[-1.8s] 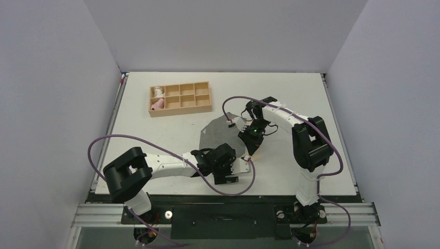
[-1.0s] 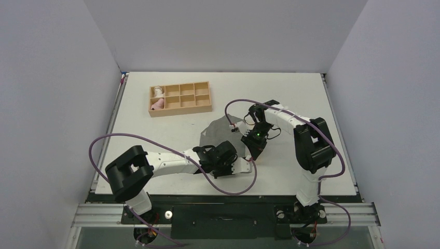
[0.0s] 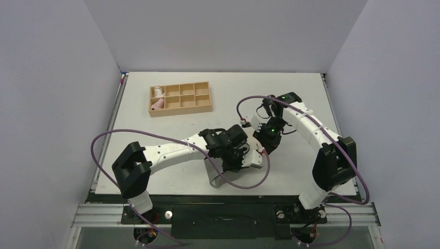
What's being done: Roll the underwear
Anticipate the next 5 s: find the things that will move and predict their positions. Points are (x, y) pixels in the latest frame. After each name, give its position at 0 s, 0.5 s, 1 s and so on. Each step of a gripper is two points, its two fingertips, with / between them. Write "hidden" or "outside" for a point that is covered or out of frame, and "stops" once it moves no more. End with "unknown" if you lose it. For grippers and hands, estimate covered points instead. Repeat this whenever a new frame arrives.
grey underwear with beige waistband: (232, 159) (233, 153) (234, 150) (235, 147) (236, 143) (239, 140) (242, 138) stops
robot's left gripper: (238, 171)/(238, 172) (233, 146)/(233, 147) (228, 138)/(228, 139) (228, 132)/(229, 133) (229, 129)/(229, 130) (232, 126)/(233, 127) (230, 117)/(232, 124) (219, 117)/(226, 128) (218, 123)/(225, 132) (217, 138)/(220, 142) (214, 141)/(218, 146)
robot's right gripper: (266, 154)/(267, 153) (259, 134)/(260, 133) (256, 132)/(257, 131) (256, 130)/(257, 129) (259, 129)/(260, 128) (263, 124)/(264, 123) (265, 123)/(267, 122) (265, 126)/(270, 122) (263, 130)/(268, 127) (261, 146)/(266, 143) (261, 146)/(266, 143)

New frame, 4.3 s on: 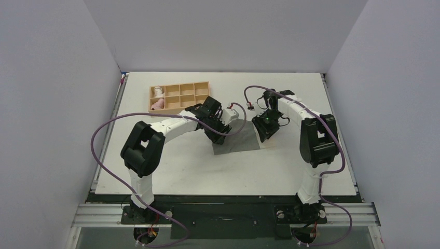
robot's left gripper: (218, 137)/(223, 143) (215, 141)/(218, 145) (213, 142)/(216, 145) (215, 147)/(216, 147) (215, 141)/(215, 142) (215, 138)/(215, 138) (215, 137)/(216, 137) (215, 135)/(218, 138) (211, 133)/(218, 139) (199, 127)/(211, 138) (177, 118)/(192, 128)
robot's right gripper: (261, 141)/(266, 138) (261, 146)/(266, 143) (261, 146)/(266, 143) (261, 146)/(266, 143) (263, 147)/(267, 144) (266, 147)/(270, 144) (267, 147)/(271, 143) (269, 146)/(273, 142) (268, 146)/(272, 143) (259, 127)/(265, 123) (242, 124)/(248, 120)

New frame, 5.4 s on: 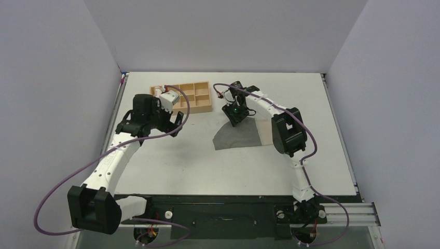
grey underwear with beige waistband: (245, 134) (247, 152) (247, 167) (246, 163) (243, 159) (238, 158) (233, 157) (227, 155) (220, 152) stops
robot's left gripper: (165, 116)/(182, 127) (154, 116)/(173, 124) (153, 115)/(173, 123) (154, 116)/(173, 123) (155, 119)/(174, 127) (177, 125)/(190, 136) (224, 126)/(232, 137) (230, 134)/(239, 140) (198, 136)/(211, 139) (209, 147)/(219, 159) (232, 158)/(239, 170)
robot's right gripper: (233, 126)/(238, 122) (227, 163)/(227, 155) (249, 151)/(252, 142) (250, 149)/(254, 143) (228, 139)/(232, 133) (236, 125)/(241, 118) (269, 133)/(276, 128) stops

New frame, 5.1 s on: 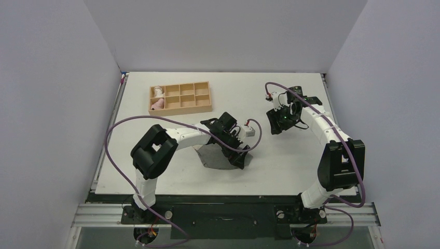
grey underwear with beige waistband: (221, 151) (236, 152) (243, 152) (243, 152) (243, 152) (243, 152) (243, 153) (244, 157) (246, 160) stops
robot's left gripper: (236, 156)/(244, 168) (262, 152)/(274, 157) (254, 141)/(265, 148) (206, 139)/(209, 156) (210, 140)/(209, 156) (212, 145)/(211, 157) (211, 151)/(211, 153) (217, 166)/(217, 167) (222, 171)/(222, 172) (219, 175)/(219, 178) (220, 172)/(221, 180)
robot's right gripper: (273, 133)/(280, 128) (279, 132)/(287, 128) (281, 130)/(290, 126) (279, 129)/(287, 125) (278, 130)/(286, 126) (278, 132)/(285, 128) (277, 133)/(285, 129) (273, 136)/(279, 132) (267, 148)/(271, 143) stops

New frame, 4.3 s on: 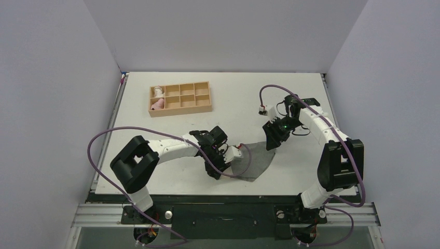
grey underwear with beige waistband: (246, 161) (246, 161) (246, 161) (246, 161) (246, 161) (245, 161) (243, 161) (242, 162) (241, 162) (235, 165) (230, 166)
robot's left gripper: (219, 175)/(219, 178) (219, 172)/(220, 179) (220, 172)/(221, 177) (219, 171)/(220, 177) (219, 175)/(219, 176) (218, 175)/(218, 176) (216, 172)/(216, 173) (215, 171)/(215, 172) (216, 170)/(216, 171) (207, 169)/(207, 170) (199, 175)/(198, 183)

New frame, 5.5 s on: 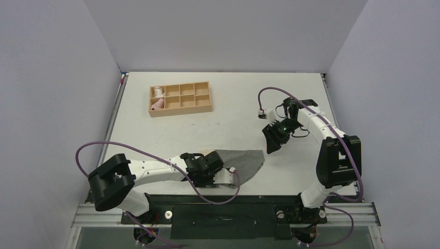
robot's left gripper: (202, 172)/(202, 182) (203, 175)/(203, 176) (207, 174)/(207, 175) (210, 166)/(210, 166) (211, 165)/(211, 165) (211, 164)/(211, 164) (210, 164)/(211, 164) (210, 164)/(211, 164) (207, 170)/(207, 170) (209, 168)/(209, 169) (209, 165)/(209, 165)
robot's right gripper: (268, 152)/(272, 147) (268, 152)/(272, 147) (265, 153)/(269, 148) (257, 156)/(261, 148) (244, 177)/(245, 166) (237, 186)/(237, 174) (237, 185)/(238, 174) (237, 181)/(237, 179) (241, 174)/(242, 173) (245, 173)/(245, 171) (246, 165)/(246, 164)

